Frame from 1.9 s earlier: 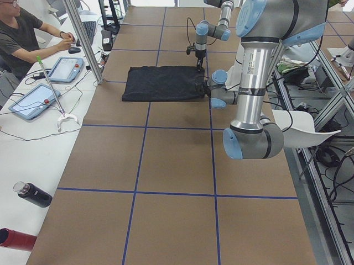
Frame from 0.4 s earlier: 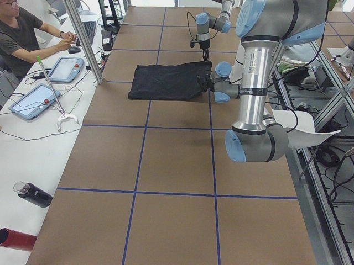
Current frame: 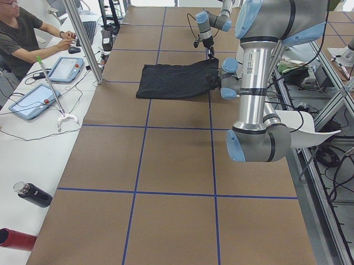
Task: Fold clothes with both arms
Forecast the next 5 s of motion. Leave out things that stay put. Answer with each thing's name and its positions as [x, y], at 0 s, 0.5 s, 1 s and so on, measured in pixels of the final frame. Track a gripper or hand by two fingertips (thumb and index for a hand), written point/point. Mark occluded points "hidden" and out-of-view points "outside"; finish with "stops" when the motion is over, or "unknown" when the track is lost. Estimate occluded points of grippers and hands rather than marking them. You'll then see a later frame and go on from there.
black cloth garment: [178, 81] [181, 81] [182, 82] [176, 82] [170, 83] [166, 83] [165, 84] [163, 84] stops
robot's left gripper: [219, 85]/[219, 85] [228, 81]/[228, 81] [217, 76]/[217, 76] [192, 72]/[192, 72] [167, 77]/[167, 76] [153, 84]/[153, 83] [151, 88]/[150, 88] [147, 87]/[147, 87] [141, 86]/[140, 83] [134, 90]/[130, 77] [136, 94]/[132, 81]
robot's right gripper: [214, 61]/[214, 61] [217, 59]/[217, 59] [206, 54]/[206, 54] [185, 49]/[185, 49] [168, 54]/[168, 54] [159, 59]/[159, 58] [158, 60]/[158, 60] [157, 62]/[157, 62] [155, 62]/[157, 61] [150, 59]/[156, 57] [155, 62]/[159, 61]

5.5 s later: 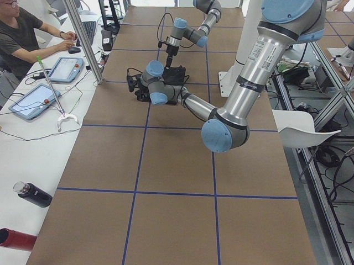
robot's left gripper: [140, 98]/[137, 85] [143, 103]/[140, 89] [144, 106]/[141, 92] [145, 107]/[142, 94] [145, 108]/[142, 94] [145, 109]/[142, 95] [145, 109]/[142, 95] [145, 109]/[142, 95] [144, 108]/[141, 94] [143, 107]/[140, 93] [143, 105]/[140, 91]
robot's right gripper: [166, 72]/[167, 68] [177, 77]/[173, 71] [182, 83]/[177, 74] [182, 85]/[177, 78] [181, 85]/[178, 80] [180, 85]/[178, 81] [180, 86]/[178, 82] [179, 85]/[178, 83] [179, 83]/[179, 83] [174, 76]/[174, 76] [162, 66]/[162, 66]

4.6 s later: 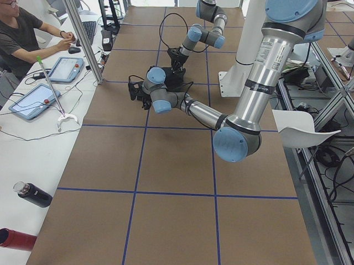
hand on the left: [69, 39]/[73, 40] [70, 40]/[73, 42] [70, 41]/[74, 43] [70, 42]/[74, 44] [67, 41]/[70, 43] [63, 40]/[66, 42] [60, 38]/[63, 41] [61, 39]/[64, 41] [60, 41]/[64, 43] stops
hand on the right: [70, 38]/[74, 40] [71, 38]/[75, 40] [71, 38]/[75, 40] [71, 39]/[75, 40] [65, 38]/[68, 40] [59, 38]/[62, 40] [52, 40]/[55, 42] [46, 45]/[49, 46] [44, 47]/[47, 48] [42, 48]/[44, 50] [38, 47]/[39, 50]
robot's left gripper: [143, 107]/[140, 93] [144, 105]/[140, 91] [144, 104]/[141, 90] [144, 104]/[141, 90] [143, 101]/[140, 87] [135, 102]/[134, 88] [123, 114]/[126, 100] [116, 133]/[122, 119] [104, 149]/[113, 135] [105, 163]/[115, 149] [108, 181]/[120, 166]
robot's right gripper: [172, 74]/[172, 74] [159, 64]/[159, 64] [151, 63]/[151, 63] [149, 64]/[149, 63] [150, 65]/[147, 58] [151, 50]/[147, 43] [155, 29]/[154, 23] [160, 20]/[160, 14] [163, 12]/[164, 6] [169, 6]/[171, 1] [176, 3]/outside

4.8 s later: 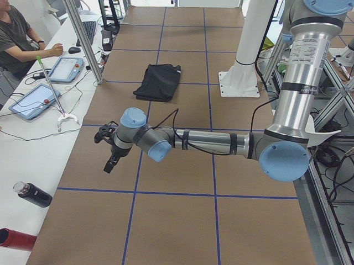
hand on the left: [60, 45]/[63, 47] [58, 38]/[61, 40] [57, 35]/[61, 38] [56, 34]/[60, 37] [55, 33]/[58, 36] [55, 34]/[58, 36] [55, 34]/[59, 37] [55, 35]/[59, 38] [55, 35]/[59, 38] [55, 35]/[59, 38] [62, 40]/[66, 42]
hand on the right: [41, 49]/[43, 51] [34, 46]/[34, 49] [36, 45]/[34, 47] [42, 44]/[40, 47] [44, 42]/[41, 45] [44, 42]/[41, 45] [44, 42]/[41, 45] [44, 43]/[41, 45] [44, 43]/[41, 45] [44, 43]/[41, 45] [41, 46]/[40, 49]
robot's left gripper: [108, 171]/[118, 157] [112, 187]/[125, 172] [138, 185]/[147, 167] [149, 183]/[155, 164] [150, 187]/[157, 168] stops
robot's right gripper: [173, 4]/outside [177, 3]/outside [177, 3]/outside [179, 4]/[181, 0] stops

